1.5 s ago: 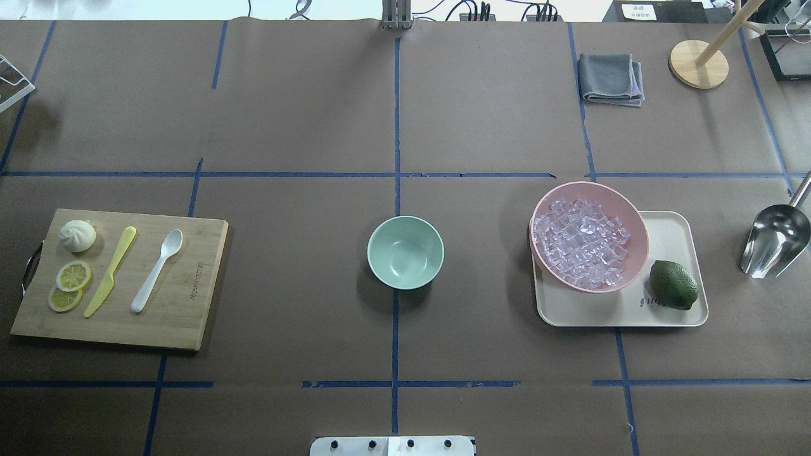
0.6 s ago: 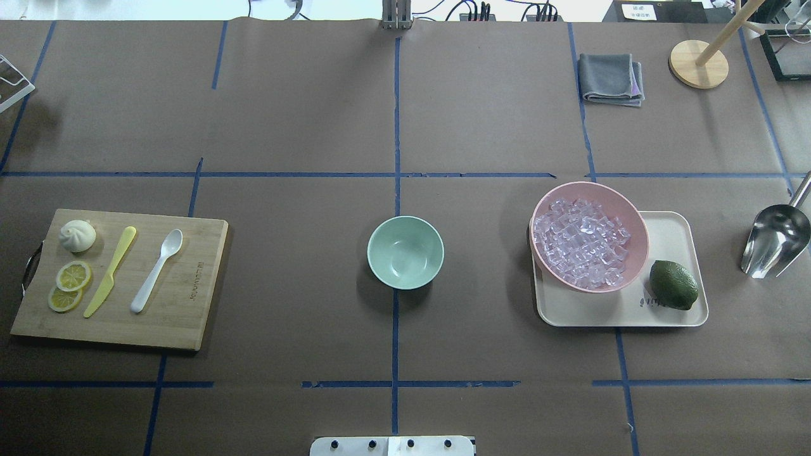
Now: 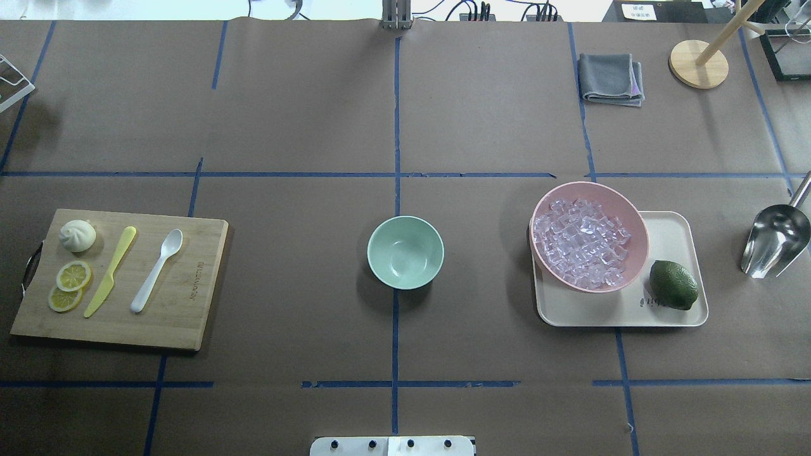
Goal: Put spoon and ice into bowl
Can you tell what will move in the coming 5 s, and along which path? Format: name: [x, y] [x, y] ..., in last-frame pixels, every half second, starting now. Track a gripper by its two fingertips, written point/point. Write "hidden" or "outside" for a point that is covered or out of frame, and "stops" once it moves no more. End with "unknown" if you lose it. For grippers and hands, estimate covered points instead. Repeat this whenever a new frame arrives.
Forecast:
white plastic spoon: [156, 270] [156, 270] [156, 270] [156, 270] [156, 270] [156, 270] [202, 258] [267, 241] [332, 242] [393, 250] [399, 268]
robot's left gripper: outside [34, 221]/[75, 228] [128, 245]/[166, 262] [146, 255]/[180, 271] [159, 263]/[170, 268] [161, 264]/[167, 267] [169, 263]/[176, 266] [258, 236]/[265, 237] [358, 229]/[365, 228] [390, 242]/[397, 241] [388, 246]/[405, 243]

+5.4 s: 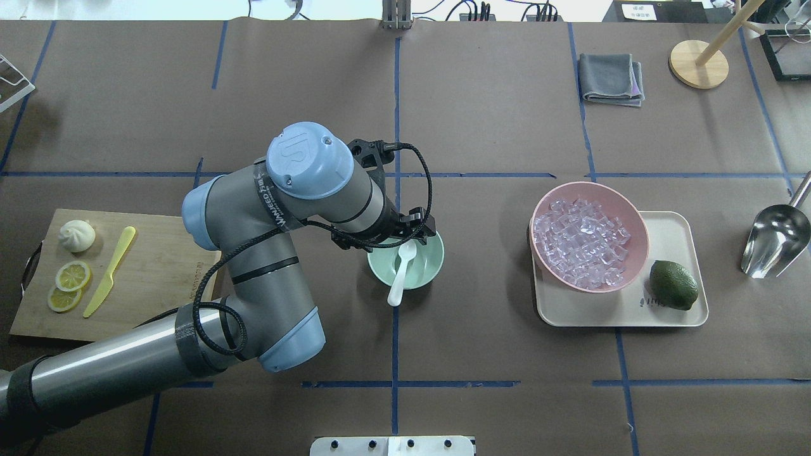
clear ice cube: [574, 219] [574, 219] [574, 219] [574, 219] [574, 219] [574, 219] [574, 219] [574, 215] [533, 219] [447, 235] hidden
robot's left gripper: [374, 246]/[419, 240] [323, 243]/[372, 236] [217, 221]/[264, 216] [96, 226]/[145, 224] [46, 228]/[97, 230] [43, 228]/[94, 230] [44, 228]/[95, 230] [44, 228]/[95, 229] [43, 228]/[95, 230] [34, 229]/[86, 230] [34, 229]/[85, 230]
robot's right gripper: outside [794, 195]/outside [665, 179]/[710, 188] [602, 184]/[646, 206] [577, 215]/[623, 237] [568, 225]/[611, 245] [574, 226]/[605, 239] [580, 224]/[598, 231] [557, 222]/[569, 227] [455, 249]/[468, 255] [401, 252]/[413, 257]

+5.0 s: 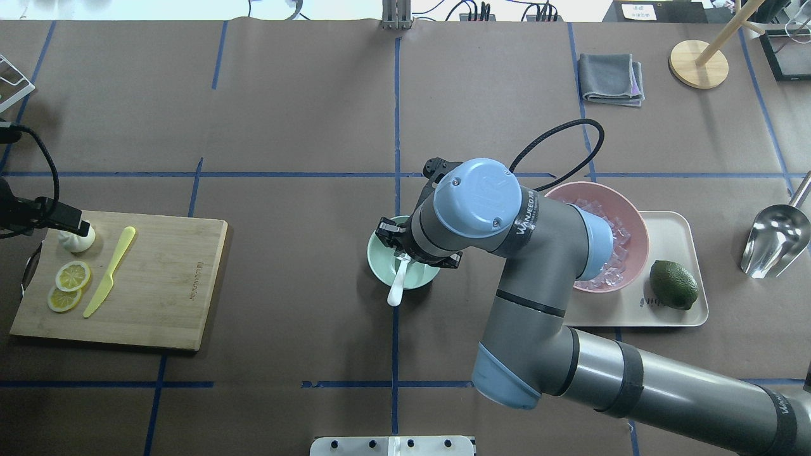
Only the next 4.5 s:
robot's left gripper: [34, 229]/[85, 230] [34, 229]/[86, 230] [18, 229]/[69, 233] outside outside outside outside outside outside outside
robot's right gripper: [400, 252]/[413, 257] [391, 248]/[424, 262] [456, 214]/[503, 236] [597, 208]/[648, 220] [719, 196]/[770, 198] [804, 192]/outside outside outside outside outside

